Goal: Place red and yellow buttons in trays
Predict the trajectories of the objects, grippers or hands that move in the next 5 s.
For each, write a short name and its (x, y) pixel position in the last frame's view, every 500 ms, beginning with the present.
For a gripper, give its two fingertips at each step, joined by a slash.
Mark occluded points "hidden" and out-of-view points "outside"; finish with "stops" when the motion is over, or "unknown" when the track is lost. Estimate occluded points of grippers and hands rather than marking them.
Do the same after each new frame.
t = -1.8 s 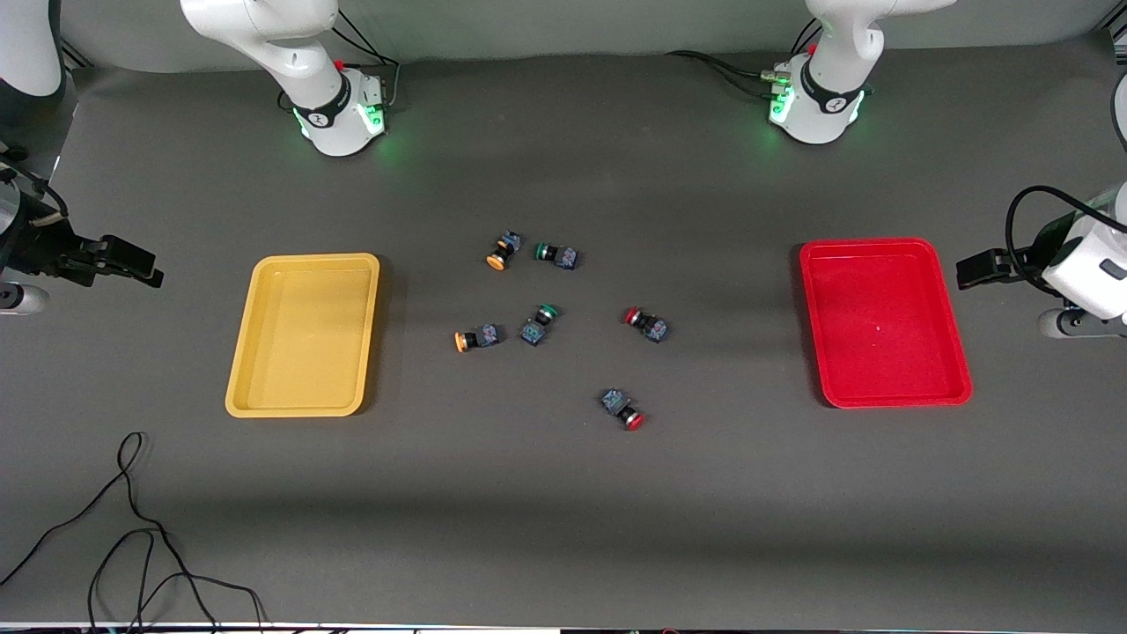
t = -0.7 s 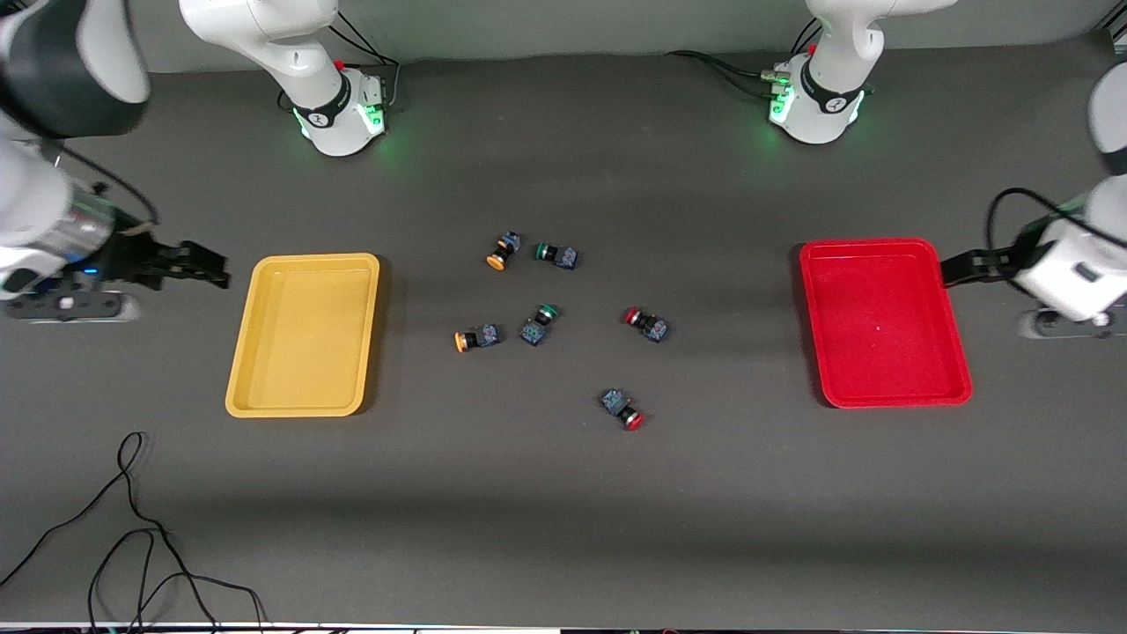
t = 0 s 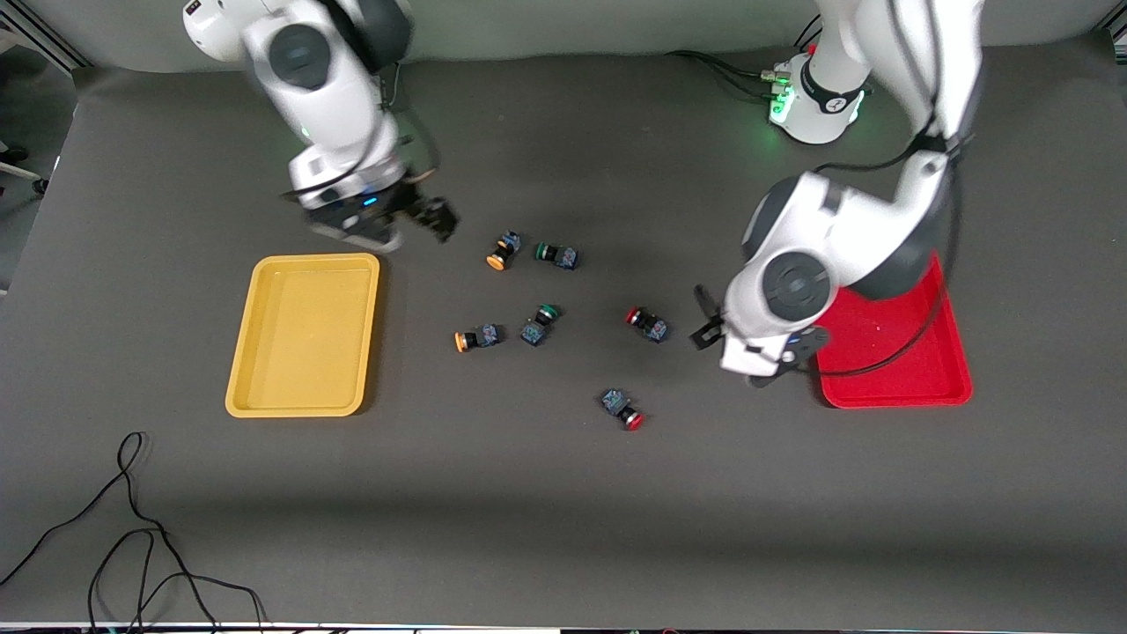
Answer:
yellow push button: (504, 250) (504, 250) (504, 250) (503, 250) (502, 252) (498, 251) (439, 256) (280, 289) (256, 308) (265, 330) (269, 342)
red push button: (646, 324) hidden hidden hidden hidden (849, 345) (863, 313) (854, 308) hidden (852, 310) (852, 310)
robot's left gripper: (709, 334)/(753, 303) (650, 346)/(677, 307) (637, 339)/(658, 306) (645, 340)/(655, 324) (743, 355)/(756, 336) (865, 354)/(882, 338) (848, 314)/(865, 301) (851, 308)/(879, 289) (827, 336)/(869, 304) (671, 396)/(696, 354) (631, 430)/(645, 385)
robot's right gripper: (394, 223)/(444, 238) (459, 171)/(503, 192) (466, 204)/(505, 223) (478, 241)/(513, 259) (487, 252)/(512, 266) (497, 256)/(509, 263) (458, 249)/(475, 256) (274, 305)/(292, 306) (239, 323)/(256, 323) (263, 339)/(278, 337) (250, 351)/(290, 345)

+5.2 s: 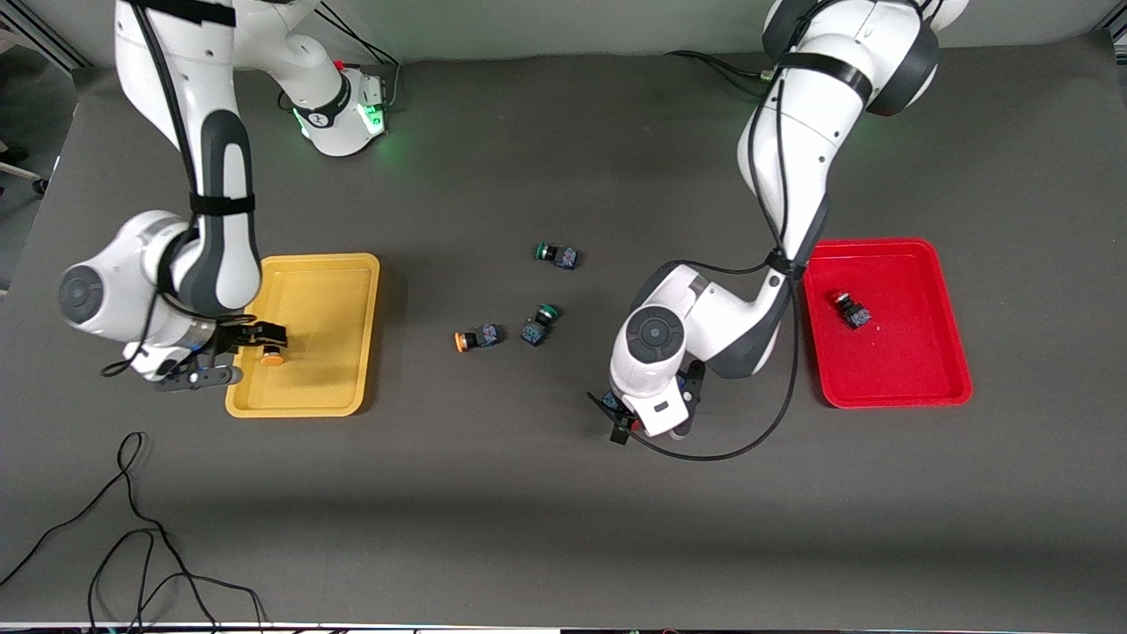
yellow push button: (477, 338) (477, 338) (477, 338) (477, 338) (477, 338) (476, 337) (461, 333) (374, 331) (288, 330) (290, 342) (313, 347)
red push button: (623, 412) hidden hidden hidden (940, 360) (908, 336) stops
robot's left gripper: (620, 430)/(634, 385) (615, 423)/(627, 389) (648, 418)/(655, 398) (795, 411)/(809, 392) (938, 360)/(956, 345) (888, 340)/(905, 328) (900, 339)/(925, 323) (926, 346)/(968, 319) (984, 329)/(1045, 308) (979, 281)/(1044, 268) (956, 267)/(1025, 258)
robot's right gripper: (236, 348)/(281, 343) (245, 337)/(296, 343) (395, 304)/(435, 334) (464, 285)/(487, 325) (475, 309)/(491, 346) (473, 323)/(486, 350) (482, 320)/(492, 337) (435, 305)/(451, 323) (287, 323)/(310, 328) (281, 339)/(301, 337) (307, 346)/(329, 341)

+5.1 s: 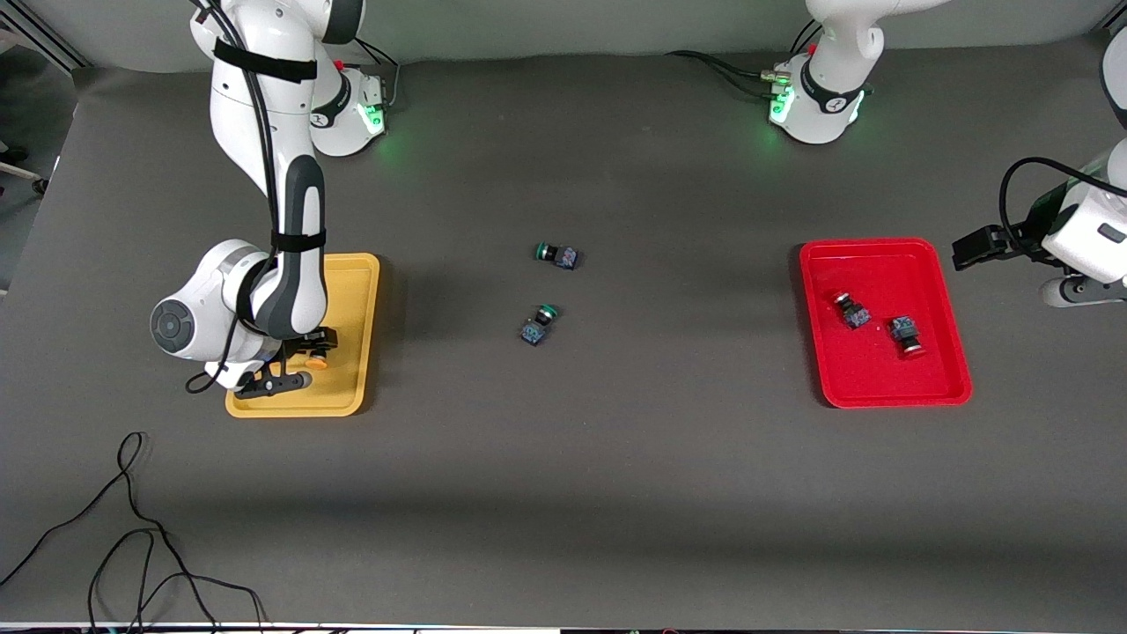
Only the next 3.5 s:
robot's right gripper: (304, 349)/(332, 344) (251, 351)/(298, 345) (225, 340)/(280, 334) (203, 320)/(259, 322) (167, 293)/(222, 298) (120, 259)/(175, 264) (104, 250)/(162, 255) (99, 248)/(158, 254)

